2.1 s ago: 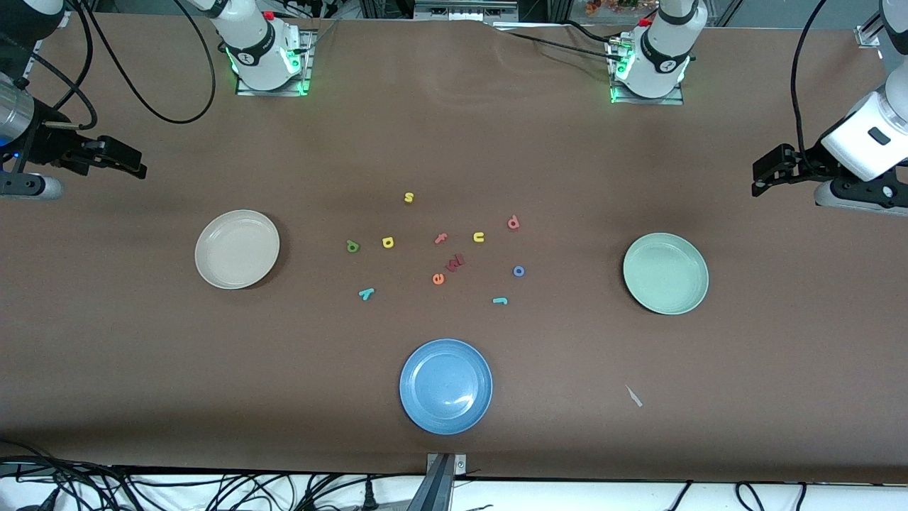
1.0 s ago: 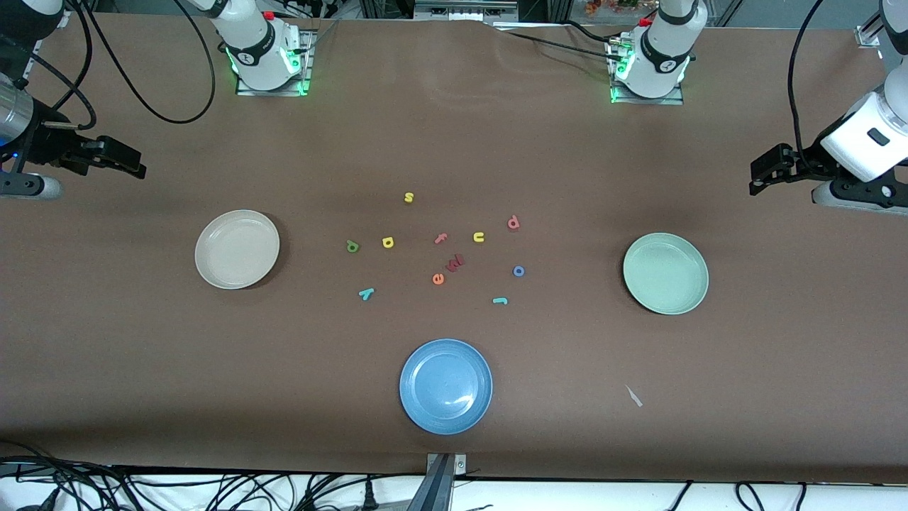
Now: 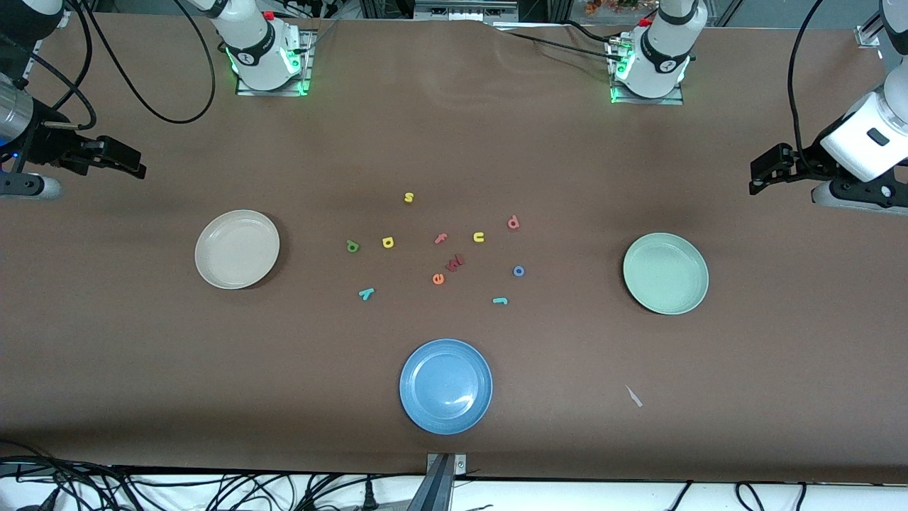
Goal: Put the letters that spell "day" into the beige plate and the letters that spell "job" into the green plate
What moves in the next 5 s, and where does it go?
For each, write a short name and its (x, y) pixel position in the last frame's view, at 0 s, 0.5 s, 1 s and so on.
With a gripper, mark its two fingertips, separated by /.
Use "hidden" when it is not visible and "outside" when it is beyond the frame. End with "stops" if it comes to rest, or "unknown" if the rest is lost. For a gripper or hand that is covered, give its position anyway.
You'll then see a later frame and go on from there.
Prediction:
robot's right gripper: (90, 171)/(142, 174) (90, 171)/(142, 174) (90, 171)/(142, 174) (90, 170)/(142, 174) (90, 170)/(142, 173) (90, 170)/(142, 173) (90, 170)/(142, 173) (99, 168)/(151, 171) (155, 167)/(206, 172) (202, 196)/(251, 200) (263, 233)/(306, 231)

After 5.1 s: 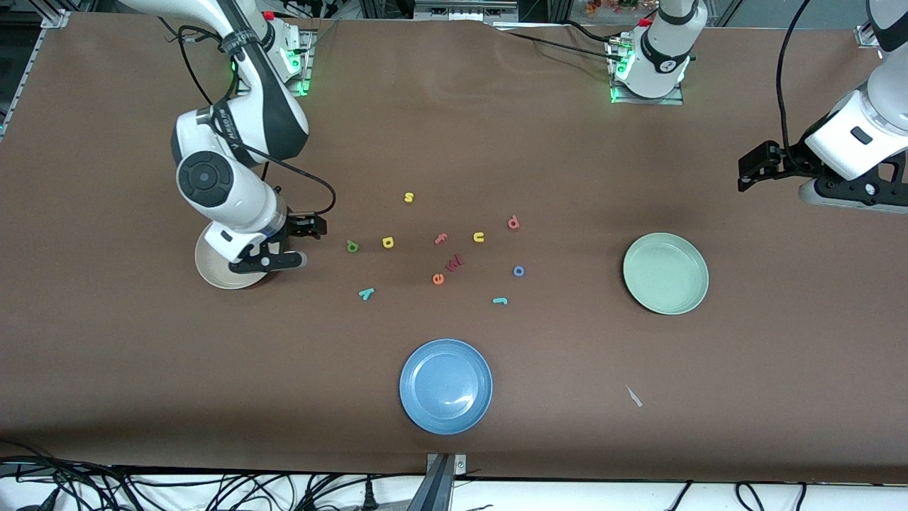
green letter d: (352, 246) (352, 246) (352, 246) (352, 246) hidden hidden hidden hidden (254, 258) stops
robot's left gripper: (741, 187)/(797, 193) (720, 192)/(774, 200) (647, 208)/(694, 221) (563, 246)/(607, 252) (518, 271)/(556, 277) (502, 267)/(536, 273) (505, 265)/(533, 270) (506, 264)/(522, 267) (524, 262)/(532, 264) (584, 245)/(594, 247) (634, 249)/(644, 249)
robot's right gripper: (273, 239)/(315, 235) (288, 251)/(325, 237) (315, 255)/(348, 236) (330, 259)/(358, 238) (338, 256)/(359, 240) (346, 252)/(354, 246) (334, 250)/(342, 244) (263, 251)/(273, 246) (228, 253)/(252, 248) (274, 245)/(309, 247) (333, 235)/(368, 240)

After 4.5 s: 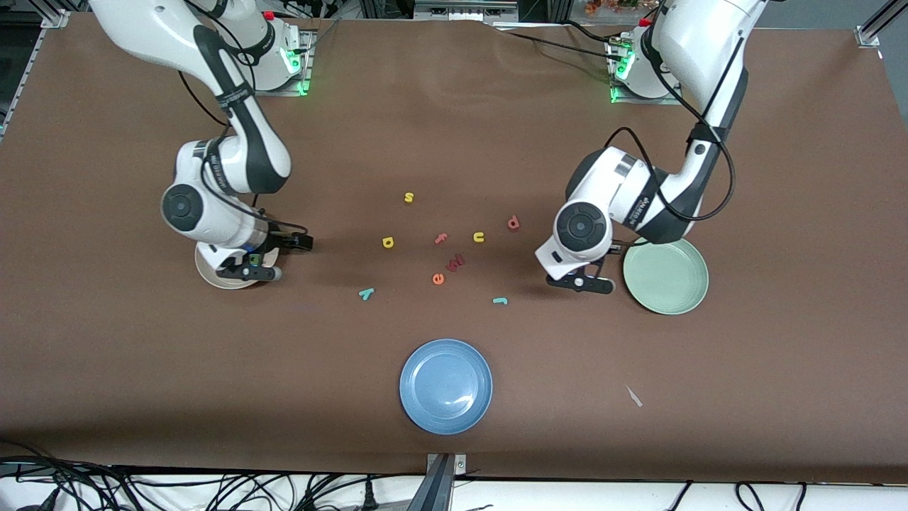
yellow letter a: (387, 243) (387, 243) (387, 243) hidden hidden hidden hidden hidden hidden hidden (241, 248)
robot's left gripper: (582, 246)/(592, 247) (632, 249)/(642, 249) (651, 254)/(661, 254) (644, 256)/(670, 256) (600, 252)/(638, 249) (530, 238)/(567, 229) (492, 224)/(525, 215) (499, 222)/(525, 218) (505, 223)/(514, 221) (549, 230)/(559, 227) (633, 250)/(644, 249)
robot's right gripper: (272, 245)/(307, 247) (331, 236)/(366, 241) (355, 233)/(390, 234) (369, 236)/(403, 234) (371, 239)/(401, 237) (375, 242)/(399, 239) (379, 243)/(396, 241) (380, 244)/(390, 244) (325, 250)/(336, 249) (254, 247)/(266, 246) (226, 244)/(249, 242)

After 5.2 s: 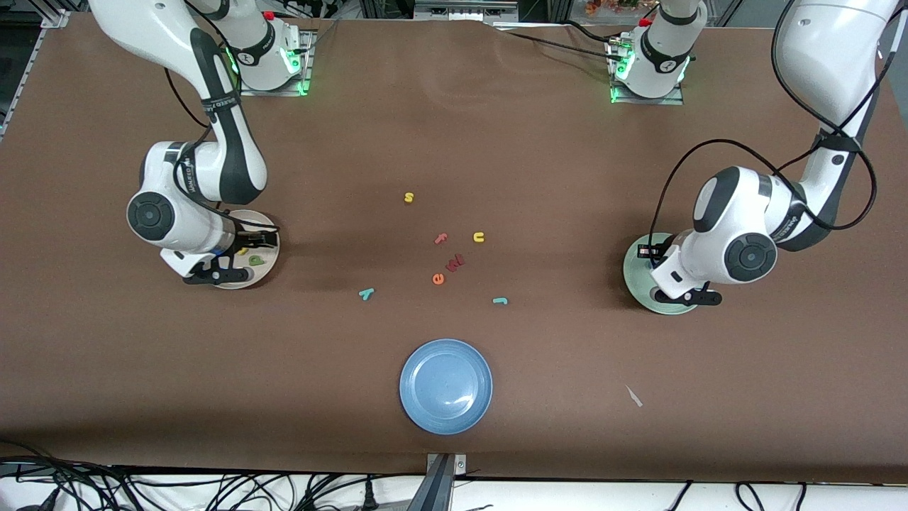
teal letter y: (366, 294) (366, 294) (366, 294) (366, 294) (366, 294) hidden hidden hidden hidden (282, 270) (260, 247)
robot's left gripper: (647, 251)/(658, 251) (657, 251)/(667, 251) (654, 252)/(677, 252) (608, 260)/(647, 268) (544, 257)/(582, 272) (509, 278)/(542, 299) (490, 284)/(518, 308) (496, 292)/(516, 313) (496, 294)/(508, 308) (503, 303)/(506, 307) (563, 294)/(567, 297)
robot's right gripper: (233, 246)/(268, 244) (280, 249)/(315, 261) (314, 266)/(347, 283) (331, 266)/(357, 291) (347, 274)/(366, 303) (357, 278)/(374, 307) (361, 283)/(374, 303) (367, 291)/(370, 296) (362, 288)/(366, 293) (289, 267)/(295, 268) (248, 239)/(254, 240)

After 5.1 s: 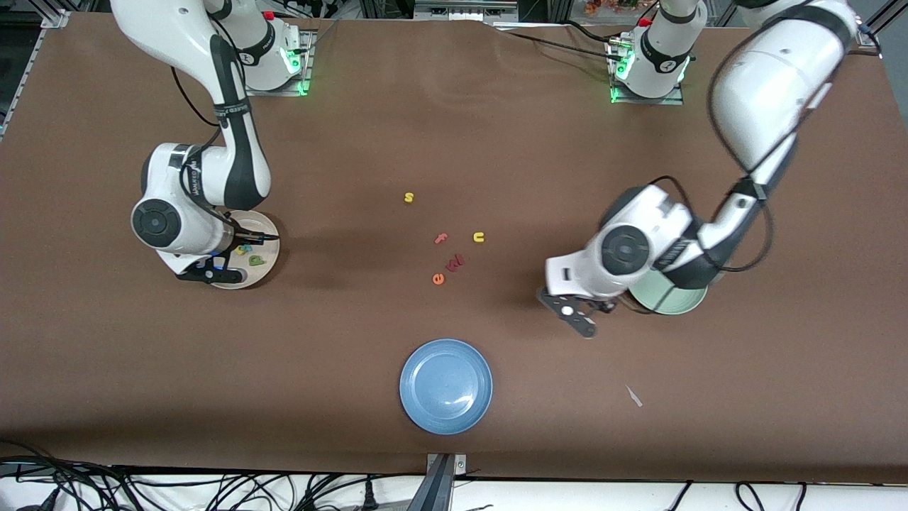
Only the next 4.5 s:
robot's left gripper: (579, 291)/(583, 294) (641, 269)/(645, 271) (643, 267)/(646, 269) (633, 264)/(653, 277) (640, 262)/(679, 280) (683, 243)/(736, 255) (720, 232)/(773, 235) (728, 214)/(780, 212) (732, 196)/(785, 193) (737, 196)/(791, 193)
robot's right gripper: (243, 239)/(249, 240) (232, 235)/(257, 236) (234, 229)/(274, 233) (250, 229)/(293, 232) (206, 214)/(252, 215) (132, 169)/(184, 173) (104, 162)/(156, 165) (100, 164)/(152, 166) (101, 166)/(154, 167) (93, 180)/(147, 182)

